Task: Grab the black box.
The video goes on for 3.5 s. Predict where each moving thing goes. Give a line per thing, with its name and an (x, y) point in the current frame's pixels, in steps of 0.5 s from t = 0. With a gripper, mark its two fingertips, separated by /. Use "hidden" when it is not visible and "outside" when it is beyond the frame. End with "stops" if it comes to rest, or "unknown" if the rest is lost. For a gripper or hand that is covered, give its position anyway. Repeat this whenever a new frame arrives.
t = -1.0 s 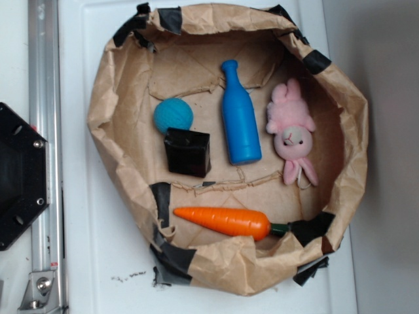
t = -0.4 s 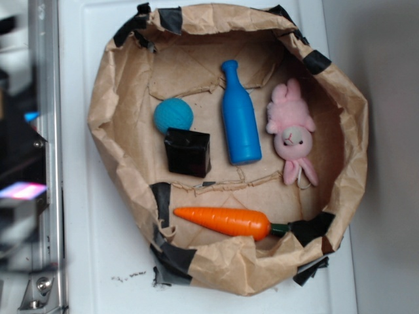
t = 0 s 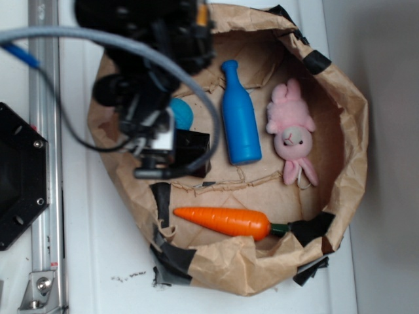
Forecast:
black robot gripper: (136, 76)/(196, 68) (179, 122)/(233, 127) (183, 143)/(234, 156) (181, 115)/(233, 126) (185, 96)/(240, 102) (187, 86)/(245, 90) (182, 109)/(233, 120) (177, 133)/(221, 150)

